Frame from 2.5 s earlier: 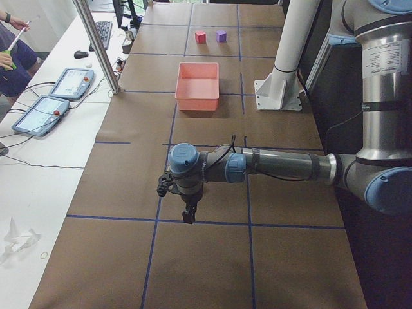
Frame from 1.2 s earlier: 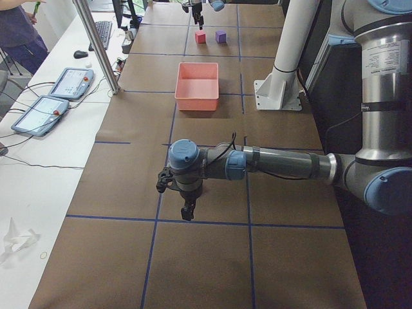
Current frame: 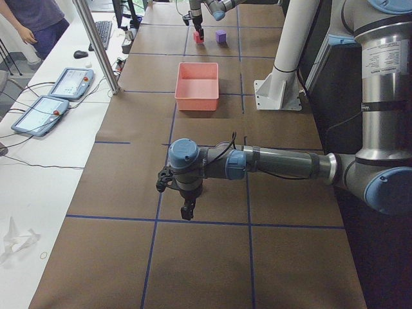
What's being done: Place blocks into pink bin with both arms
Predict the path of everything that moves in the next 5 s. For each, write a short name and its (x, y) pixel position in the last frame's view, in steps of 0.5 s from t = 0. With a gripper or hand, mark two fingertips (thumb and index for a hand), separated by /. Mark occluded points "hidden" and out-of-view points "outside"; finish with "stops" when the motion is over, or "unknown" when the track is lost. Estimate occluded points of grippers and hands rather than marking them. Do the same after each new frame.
red block: (199, 37) (198, 48) (197, 59) (197, 70) (201, 81) (206, 92) stops
yellow block: hidden hidden hidden (189, 177) (189, 177) (189, 177) (189, 177) (189, 176) (189, 175) (182, 150) (174, 123)
left gripper: (186, 219)/(189, 213) (182, 214)/(186, 208) (178, 208)/(182, 203) (174, 202)/(179, 196) (172, 191)/(177, 185) (169, 181)/(175, 175) (171, 180)/(179, 174) (174, 179)/(183, 173) (178, 178)/(188, 171) (174, 153)/(183, 146) (170, 125)/(177, 118)
right gripper: (202, 40)/(200, 36) (200, 51)/(199, 47) (197, 62)/(198, 57) (196, 69)/(197, 64) (197, 64)/(198, 59) (199, 59)/(199, 55) (199, 57)/(199, 53) (199, 55)/(199, 51) (198, 52)/(199, 49) (201, 38)/(202, 35) (205, 25)/(206, 22)
human hand on the left: (33, 37)/(35, 43) (35, 36)/(36, 42) (36, 35)/(38, 42) (38, 35)/(40, 41) (41, 34)/(44, 40) (45, 34)/(47, 39) (43, 34)/(45, 40) stops

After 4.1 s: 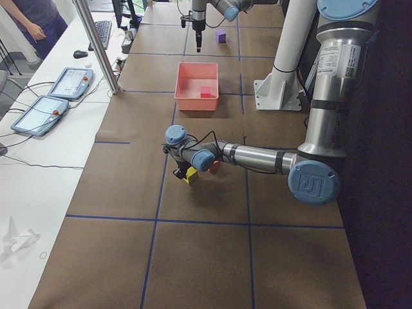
purple block: (221, 36) (221, 36) (221, 36) (221, 36) (221, 36) (221, 36) (219, 35) (218, 35) (214, 40) (207, 50) (207, 69)
yellow block: (189, 175) (180, 145) (175, 121) (180, 112) (184, 103) (187, 96) stops
left gripper: (178, 178)/(189, 171) (173, 148)/(181, 141) (172, 122)/(179, 116) (181, 107)/(186, 102) (191, 92)/(194, 87) (198, 82)/(200, 77) (198, 86)/(200, 81) (198, 90)/(201, 85) (197, 104)/(201, 99) (195, 129)/(200, 124) (196, 146)/(202, 141)
right gripper: (198, 52)/(199, 49) (202, 36)/(203, 33) (206, 25)/(207, 22) (212, 28)/(212, 25) (217, 30)/(217, 27) (221, 33)/(221, 29) (220, 35)/(220, 30) (219, 36)/(219, 32) (215, 42)/(215, 37) (207, 51)/(208, 47) (206, 55)/(207, 51)
human hand on the left: (42, 33)/(44, 39) (43, 34)/(44, 40) (41, 36)/(42, 42) (33, 38)/(33, 44) (24, 41)/(25, 46) (17, 40)/(18, 45) (17, 30)/(17, 36) (16, 21)/(15, 26) outside outside outside

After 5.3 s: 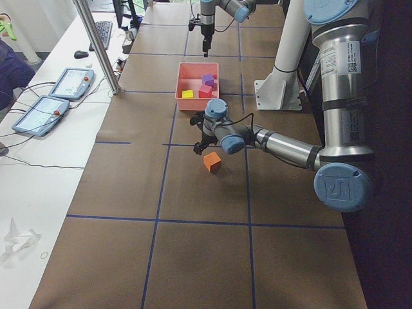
orange block: (212, 162) (213, 162) (213, 162) (214, 162) (215, 159) (200, 131) (189, 107) (200, 103) (209, 100) stops
left gripper: (196, 154)/(203, 149) (199, 159)/(207, 154) (201, 164)/(210, 158) (204, 165)/(213, 158) (205, 161)/(215, 155) (192, 133)/(201, 127) (182, 107)/(190, 101) (189, 97)/(194, 91) (191, 92)/(194, 87) (171, 116)/(175, 110) (173, 158)/(177, 152)
right gripper: (205, 57)/(207, 53) (206, 57)/(207, 53) (207, 56)/(208, 52) (207, 55)/(208, 52) (208, 54)/(209, 50) (202, 39)/(203, 36) (198, 25)/(198, 22) (201, 14)/(201, 11) (203, 5)/(203, 3) outside outside
human hand on the right: (3, 20)/(9, 21) (4, 26)/(10, 28) (6, 30)/(12, 34) (10, 33)/(16, 38) (20, 43)/(27, 45) (18, 46)/(24, 47) (13, 47)/(19, 50) (7, 49)/(10, 53) (1, 50)/(3, 56) (2, 51)/(4, 58) (7, 47)/(10, 51)

